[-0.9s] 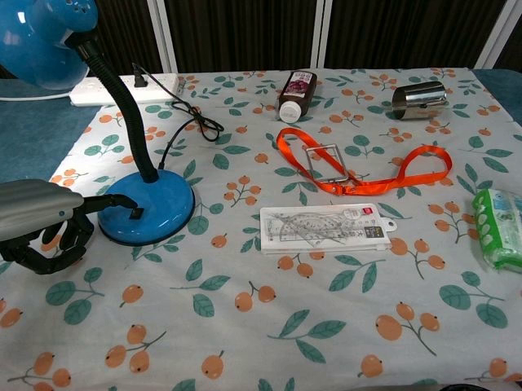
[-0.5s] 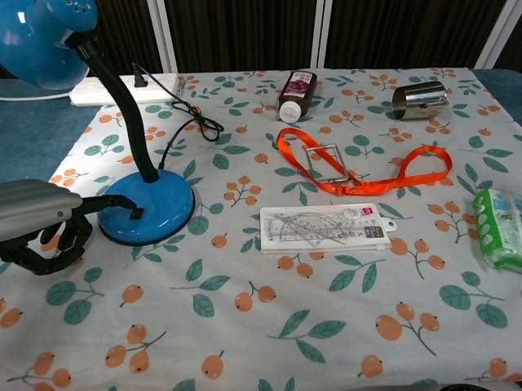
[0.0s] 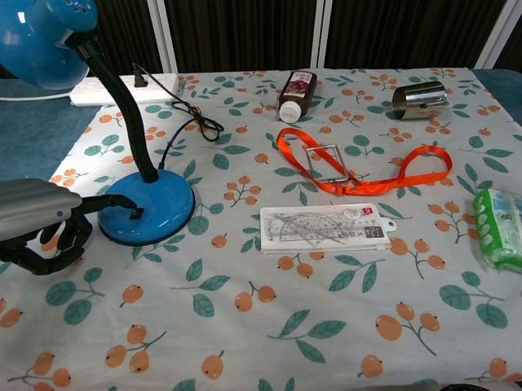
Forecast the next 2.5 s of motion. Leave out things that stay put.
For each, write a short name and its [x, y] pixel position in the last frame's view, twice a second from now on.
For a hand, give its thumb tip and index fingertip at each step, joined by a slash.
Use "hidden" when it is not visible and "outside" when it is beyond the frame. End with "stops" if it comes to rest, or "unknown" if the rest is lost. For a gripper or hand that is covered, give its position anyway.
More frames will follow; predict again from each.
five-fingered robot hand: [82, 250]/[135, 206] [83, 253]/[138, 212] [85, 255]/[140, 213] [86, 244]/[137, 200] [35, 205]/[83, 146] outside

